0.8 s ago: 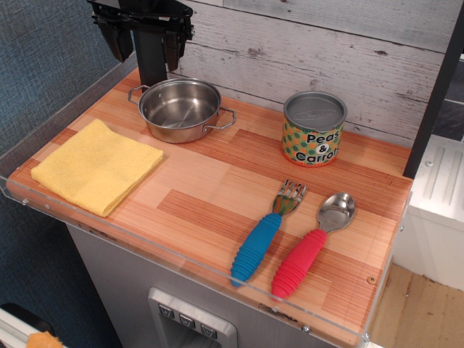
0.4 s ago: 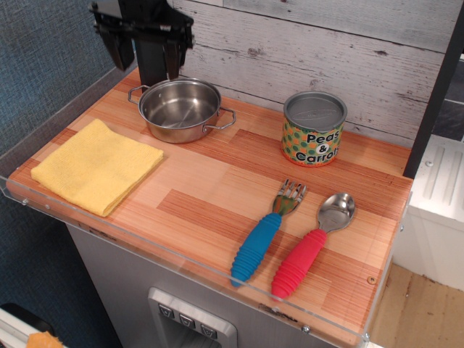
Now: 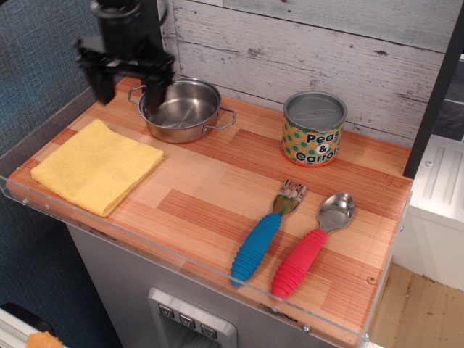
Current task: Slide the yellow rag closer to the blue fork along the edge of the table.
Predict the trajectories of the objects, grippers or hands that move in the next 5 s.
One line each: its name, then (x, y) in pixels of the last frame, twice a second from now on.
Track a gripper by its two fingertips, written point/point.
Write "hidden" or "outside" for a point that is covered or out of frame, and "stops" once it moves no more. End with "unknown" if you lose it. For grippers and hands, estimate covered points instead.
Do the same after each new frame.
yellow rag: (97, 168) (97, 168) (97, 168) (97, 168) (99, 170) (109, 173) (139, 182) (158, 192) (165, 195) stops
black robot gripper: (105, 103)/(154, 113) (90, 131)/(115, 140) (83, 148)/(95, 153) (88, 164)/(96, 167) (97, 175)/(106, 177) (111, 182)/(120, 183) (141, 190)/(150, 191) (160, 196)/(170, 198) (177, 200)/(187, 201) (183, 199)/(193, 199) (167, 186)/(178, 187)

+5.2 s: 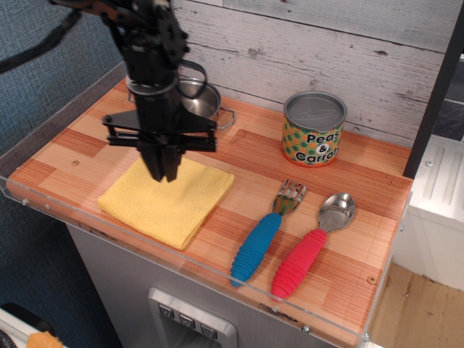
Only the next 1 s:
black robot gripper: (159, 181)/(170, 181) (145, 149)/(186, 151) (172, 123)/(227, 127)

